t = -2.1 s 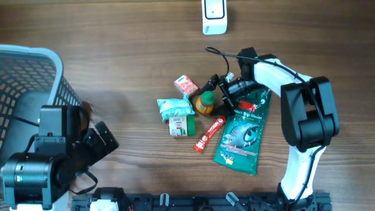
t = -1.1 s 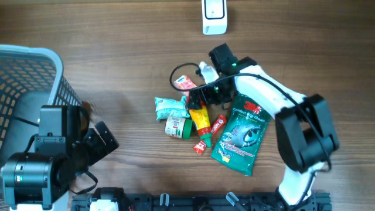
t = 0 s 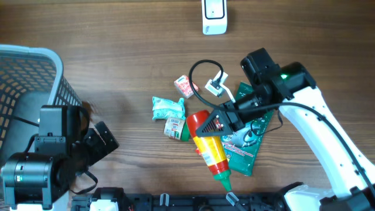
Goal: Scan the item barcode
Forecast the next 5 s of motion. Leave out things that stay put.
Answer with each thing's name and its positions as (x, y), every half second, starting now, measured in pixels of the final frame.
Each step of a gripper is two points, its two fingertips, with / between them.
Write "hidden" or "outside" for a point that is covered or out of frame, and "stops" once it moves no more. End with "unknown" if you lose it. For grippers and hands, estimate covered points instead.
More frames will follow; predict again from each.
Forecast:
red and yellow sauce bottle with green cap: (210, 147) (210, 85) hidden hidden hidden (371, 102) stops
green 3M gloves packet: (245, 128) (245, 128) (245, 128) (245, 128) (245, 128) (245, 128) (245, 128) (226, 122) (200, 113) (207, 102) (223, 91)
robot's right gripper: (198, 133)/(202, 131) (206, 81)/(220, 73) (200, 20)/(214, 9) (217, 2)/outside outside outside (224, 67)/(253, 81) (230, 115)/(242, 122) (197, 101)/(197, 101) (190, 89)/(190, 90) (216, 67)/(216, 68)

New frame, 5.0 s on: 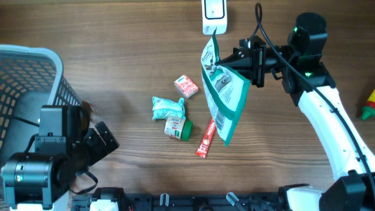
green 3M gloves packet: (223, 91) (212, 75) (211, 34) (224, 9) (283, 42) (342, 75) (353, 80) stops
red coffee stick sachet: (209, 135) (209, 135) (209, 135) (209, 135) (209, 135) (209, 135) (209, 135) (209, 135) (210, 137) (211, 139) (204, 113)
robot's right gripper: (216, 67)/(216, 68) (213, 60)/(213, 60) (251, 44)/(251, 44) outside (276, 13)/(276, 13) (369, 53)/(369, 53) (326, 37)/(342, 61) (202, 120)/(219, 126) (207, 140)/(222, 145) (209, 135)/(217, 137) (204, 112)/(204, 112)

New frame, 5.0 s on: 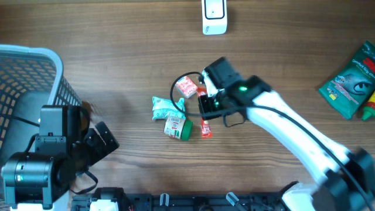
red coffee stick sachet: (204, 113) (172, 107) (174, 112) (185, 108) (202, 95) (214, 59) (218, 15) (277, 32) (336, 53) stops
robot's right gripper: (204, 112)/(204, 112) (164, 102)/(164, 101) (168, 108)/(169, 108) (186, 99)/(186, 99) (185, 84)/(185, 84) (225, 62)/(226, 63) (228, 8)/(228, 9) (280, 27)/(280, 27) (326, 45)/(346, 63) (211, 77)/(230, 90) (186, 89)/(192, 93)

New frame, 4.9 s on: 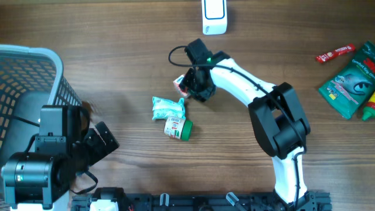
small pink tissue pack: (185, 86) (197, 83) (205, 134) (208, 81) (206, 41) (210, 18) (214, 5) hidden (350, 78) stops
robot's right gripper: (183, 89)/(195, 97) (206, 89)/(207, 89) (214, 127)/(214, 126) (206, 84)/(206, 84) (215, 56)/(215, 57) (214, 17)/(213, 17) (211, 23)/(211, 24) (345, 63)/(345, 65) (306, 22)/(322, 47) (175, 108)/(195, 100) (172, 116)/(173, 116)

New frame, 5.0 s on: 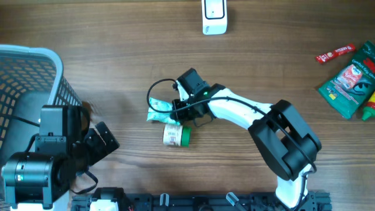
light teal wipes packet: (164, 111) (205, 98) (222, 111) (224, 49) (233, 6) (217, 2) hidden hidden (371, 66) stops
small jar with green lid: (177, 135) (177, 134) (181, 129) (181, 129) (180, 130) (178, 133) (178, 133) (178, 132) (178, 132) (183, 129) (189, 125)
robot's right gripper: (174, 116)/(175, 116) (215, 105)/(216, 105) (239, 131)/(240, 130) (233, 60)/(234, 59) outside outside outside (325, 14)/(350, 27) (184, 129)/(204, 119) (173, 141)/(193, 125) (193, 135)/(209, 121)

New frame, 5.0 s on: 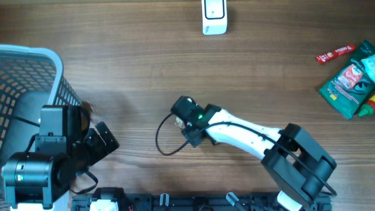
small jar with green lid: (189, 125) (196, 123) (195, 121) (193, 119) (191, 117) (191, 117) (190, 116) stops
robot's right gripper: (193, 135)/(209, 121) (192, 114)/(221, 104) (204, 132)/(217, 128) (186, 109)/(196, 138) (204, 119)/(231, 111) (189, 140)/(209, 119) (190, 129)/(209, 109) (187, 129)/(202, 106) (199, 114)/(223, 101) (181, 104)/(208, 107) (184, 102)/(200, 102)

